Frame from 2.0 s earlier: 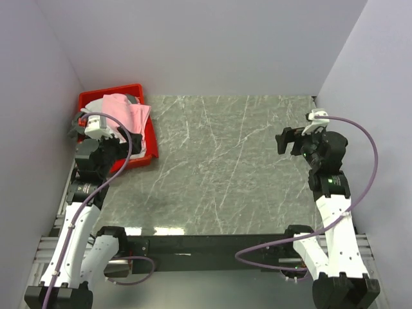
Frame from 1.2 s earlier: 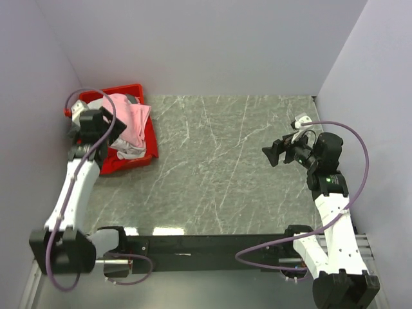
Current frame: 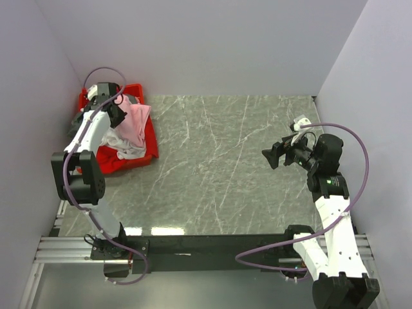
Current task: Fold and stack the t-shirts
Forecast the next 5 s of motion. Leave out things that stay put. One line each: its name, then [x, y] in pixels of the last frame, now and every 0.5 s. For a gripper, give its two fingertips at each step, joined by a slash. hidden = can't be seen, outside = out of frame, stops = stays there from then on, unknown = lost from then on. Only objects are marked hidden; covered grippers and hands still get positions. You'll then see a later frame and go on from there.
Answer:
pink t-shirt: [127, 120] [149, 86] [216, 135] [218, 148] [218, 149] [218, 149] [218, 149] [218, 147] [216, 149] [215, 159] [217, 176]
robot's left gripper: [119, 121]/[119, 121] [141, 47]/[141, 47] [200, 77]/[201, 76] [169, 113]/[187, 114] [164, 147]/[179, 152] [157, 145]/[173, 150] [155, 145]/[171, 151] [157, 145]/[173, 151] [158, 145]/[173, 151] [156, 144]/[172, 150] [172, 152]/[185, 158]
robot's right gripper: [263, 150]/[281, 139] [263, 150]/[282, 139] [266, 149]/[284, 138] [260, 157]/[275, 144] [234, 180]/[242, 169] [221, 187]/[229, 179] [220, 185]/[225, 181] [223, 171]/[223, 171] [231, 151]/[231, 151] [226, 190]/[226, 190] [252, 175]/[256, 163]

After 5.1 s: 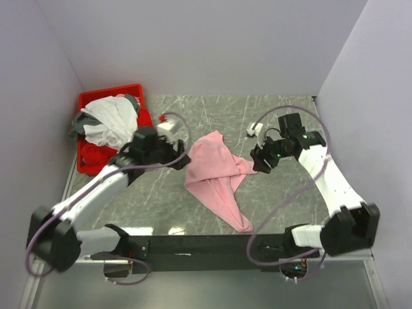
pink t-shirt: [217, 178] [217, 178] [217, 179] [218, 179] [219, 174] [219, 142] [230, 118] [250, 132] [238, 104] [251, 167] [239, 185]
robot's left gripper: [178, 154]/[191, 160] [224, 171]/[231, 180] [224, 168]/[224, 168] [201, 142]/[201, 142] [193, 143]/[193, 143] [160, 111]/[160, 111] [122, 109]/[122, 109] [158, 97]/[158, 97] [157, 105]/[157, 105] [163, 171]/[172, 168] [179, 159]/[189, 157]
robot's right gripper: [253, 170]/[258, 159] [261, 158]/[267, 155] [260, 157]/[266, 154] [247, 167]/[253, 164] [247, 165]/[247, 165] [276, 90]/[276, 90] [329, 71]/[329, 71] [319, 58]/[319, 58] [320, 77]/[320, 77] [292, 114]/[304, 110] [256, 177]/[260, 166]

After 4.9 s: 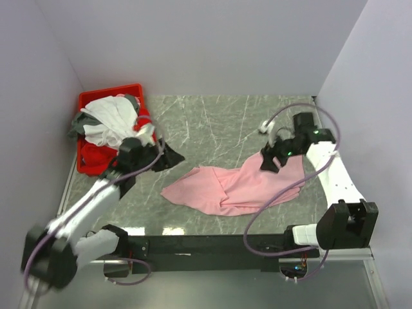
pink t-shirt: [239, 185] [239, 185] [239, 185] [239, 185] [239, 185] [239, 185] [237, 183] [233, 178] [224, 159] [230, 122] [225, 79]
robot's left gripper: [174, 161]/[184, 158] [210, 164]/[218, 167] [209, 165]/[215, 168] [210, 170]/[212, 171] [206, 168]/[206, 168] [204, 165]/[204, 165] [198, 161]/[198, 161] [190, 152]/[190, 152] [182, 125]/[182, 125] [164, 56]/[164, 56] [148, 57]/[148, 57]
robot's right gripper: [261, 169]/[266, 157] [252, 180]/[256, 169] [258, 178]/[263, 168] [260, 178]/[265, 168] [282, 185]/[289, 176] [292, 202]/[295, 192] [291, 201]/[293, 193] [291, 183]/[291, 183] [290, 156]/[290, 156] [298, 87]/[298, 87] [317, 95]/[317, 95]

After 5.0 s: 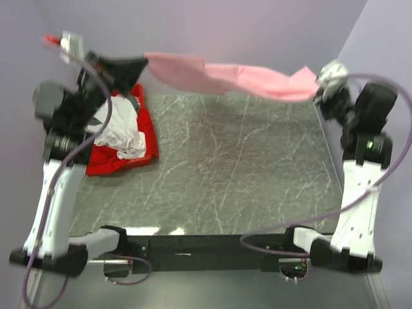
pink t-shirt: [225, 79] [234, 163] [239, 177] [239, 178] [239, 178] [239, 178] [236, 178] [231, 177] stops
robot's left gripper: [148, 58]/[148, 58] [182, 209]/[182, 209] [180, 181]/[192, 182] [201, 115]/[209, 113] [200, 118]/[208, 116] [205, 118]/[210, 118] [198, 118]/[198, 118] [185, 117]/[185, 117] stops
robot's right gripper: [317, 95]/[317, 95] [286, 195]/[286, 195] [286, 176]/[295, 165] [287, 155]/[297, 155] [290, 150]/[300, 152] [291, 150]/[300, 152] [293, 147]/[303, 149] [293, 136]/[302, 139] [286, 133]/[294, 135] [286, 133]/[289, 134] [284, 137]/[284, 137]

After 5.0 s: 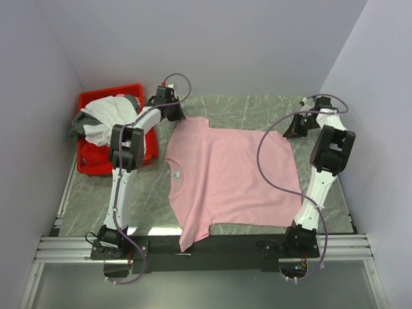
pink t-shirt: [230, 176] [228, 174] [228, 169] [230, 104] [229, 117] [228, 154] [223, 172] [229, 153] [229, 155] stops
robot's left gripper: [185, 118]/[185, 118] [176, 111]/[176, 111] [172, 104]/[172, 104] [145, 44]/[145, 44] [87, 30]/[87, 30] [143, 59]/[143, 59] [181, 104]/[181, 104] [182, 92]/[182, 92] [181, 104]/[181, 104] [180, 99]/[180, 99] [181, 106]/[181, 106]
robot's right gripper: [284, 137]/[284, 137] [292, 123]/[292, 123] [297, 117]/[297, 117] [336, 64]/[336, 64] [386, 59]/[386, 59] [336, 78]/[336, 78] [289, 120]/[289, 120] [287, 104]/[287, 104] [287, 106]/[287, 106] [288, 110]/[288, 110] [289, 111]/[289, 111]

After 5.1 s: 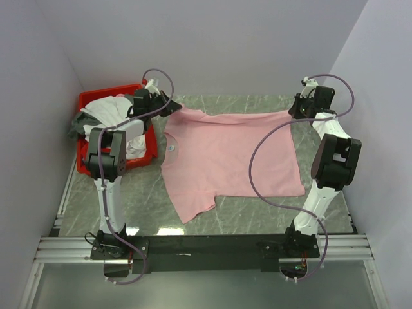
robot's left gripper: [181, 106]/[181, 106] [181, 110]/[181, 110] [182, 112]/[182, 112] [185, 116]/[185, 116] [184, 117]/[184, 117] [186, 126]/[186, 126] [188, 131]/[188, 131] [184, 135]/[193, 135] [185, 133]/[197, 135] [193, 138]/[199, 140] [197, 143]/[198, 143]
robot's right gripper: [290, 112]/[290, 112] [290, 112]/[290, 112] [290, 113]/[290, 113] [290, 116]/[290, 116] [291, 117]/[291, 117] [290, 128]/[301, 128] [287, 129]/[298, 129] [285, 132]/[295, 132] [283, 133]/[294, 133] [282, 138]/[292, 138] [284, 138]/[294, 138]

